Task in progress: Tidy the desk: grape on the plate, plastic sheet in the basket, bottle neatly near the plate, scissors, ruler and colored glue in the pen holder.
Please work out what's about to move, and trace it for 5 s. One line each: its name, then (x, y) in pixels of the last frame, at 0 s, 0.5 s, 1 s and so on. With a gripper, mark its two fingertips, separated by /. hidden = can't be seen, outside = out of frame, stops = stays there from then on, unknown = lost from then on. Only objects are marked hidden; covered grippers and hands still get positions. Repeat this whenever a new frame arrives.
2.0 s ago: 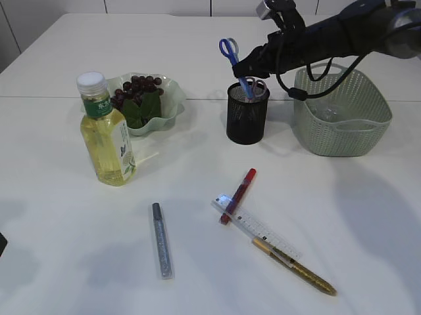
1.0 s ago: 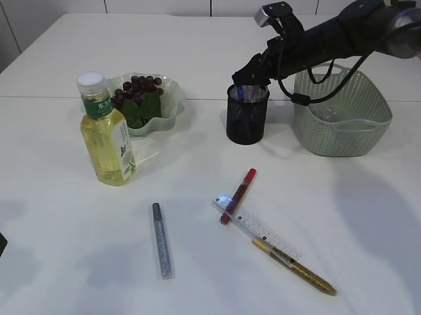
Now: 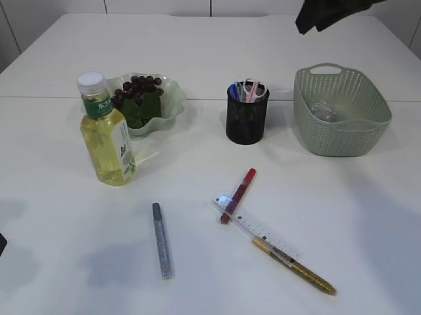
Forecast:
clear plastic ruler: (257, 230) (257, 230) (257, 230) (257, 230) (257, 230) (257, 230) (257, 230) (257, 230) (254, 232) (258, 223) (260, 198)
robot's right gripper: (304, 27)/(319, 26) (299, 93)/(316, 89) (246, 175)/(268, 159) (236, 205)/(259, 188) (232, 219)/(254, 201) (228, 213)/(250, 196) (231, 224)/(253, 206) (233, 231)/(253, 215) (237, 230)/(251, 219) (239, 229)/(252, 219) (238, 201)/(251, 191)

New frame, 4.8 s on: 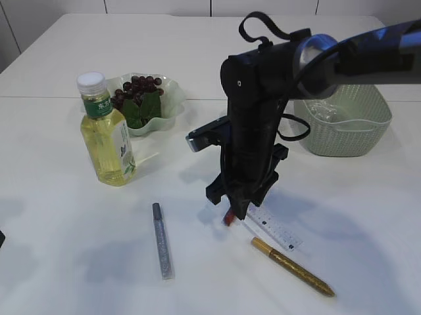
clear plastic ruler: (261, 218) (257, 169) (259, 100) (254, 78) (248, 56) (244, 49) (241, 61) (240, 92) (241, 99) (242, 102) (242, 102)
robot's right gripper: (241, 217)/(254, 206) (238, 165)/(252, 157) (246, 98)/(258, 99) (237, 25)/(248, 27) (238, 25)/(250, 22) (234, 43)/(245, 41) (233, 58)/(244, 54) (231, 59)/(244, 54) (237, 51)/(251, 48) (280, 37)/(299, 35) (313, 48)/(336, 45)

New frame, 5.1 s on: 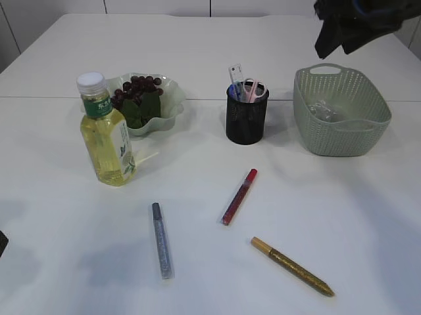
robot's right gripper: (320, 51)/(343, 48) (316, 143)/(338, 134) (268, 190)/(287, 171) (270, 223)/(286, 204) (273, 256)/(287, 234) (266, 258)/(281, 236) (264, 263)/(279, 241) (265, 262)/(277, 244) (268, 258)/(274, 249) stops

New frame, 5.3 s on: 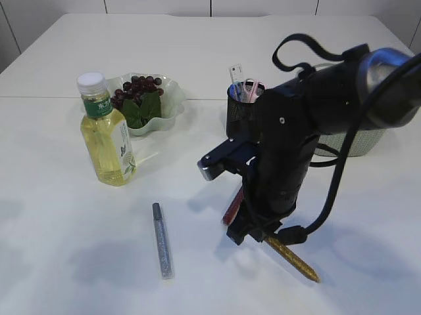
gold glitter glue pen: (282, 250) (266, 191) (265, 103) (254, 62) (258, 49) (254, 67) (252, 93) (250, 100) (249, 106) (247, 112) (247, 112)
robot's right gripper: (258, 240)/(263, 234) (242, 173)/(248, 168) (252, 78)/(258, 78) (251, 38)/(256, 39) (255, 22)/(260, 23) (251, 41)/(256, 40) (245, 55)/(256, 54) (247, 41)/(259, 39) (279, 52)/(296, 53) (257, 87)/(280, 88) (245, 138)/(267, 140)

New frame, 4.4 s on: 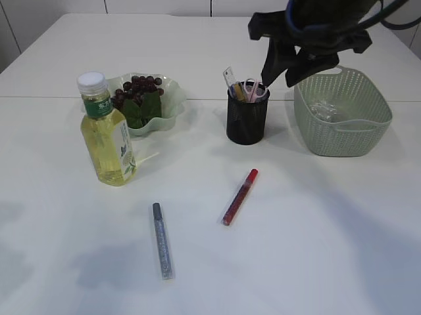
red glitter glue pen: (239, 197) (239, 197) (239, 197) (239, 197) (239, 197) (239, 197) (241, 198) (242, 198) (254, 167) (263, 106) (254, 65)
robot's right gripper: (264, 80)/(286, 81) (247, 126)/(270, 127) (243, 170)/(263, 172) (241, 176)/(260, 181) (238, 178)/(255, 185) (238, 187)/(255, 193) (242, 190)/(249, 192) (244, 196)/(249, 197) (250, 168)/(255, 169) (259, 97)/(263, 99) (247, 55)/(250, 56)

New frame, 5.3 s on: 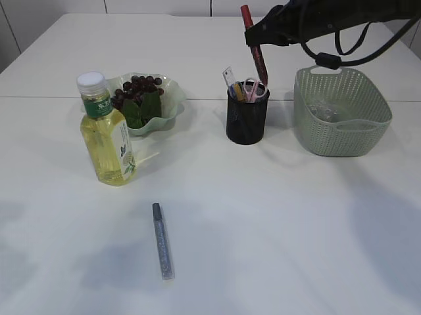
red glitter glue pen: (255, 46) (253, 60) (251, 75) (250, 88) (249, 102) (249, 110) (249, 110) (249, 110) (249, 110) hidden hidden
robot's right gripper: (251, 38)/(254, 37) (246, 41)/(249, 40) (248, 61)/(252, 60) (238, 65)/(250, 63) (248, 63)/(261, 62) (256, 58)/(275, 58) (198, 94)/(220, 93) (159, 117)/(185, 115) (142, 163)/(167, 160) (146, 214)/(169, 209) (147, 222)/(169, 217)

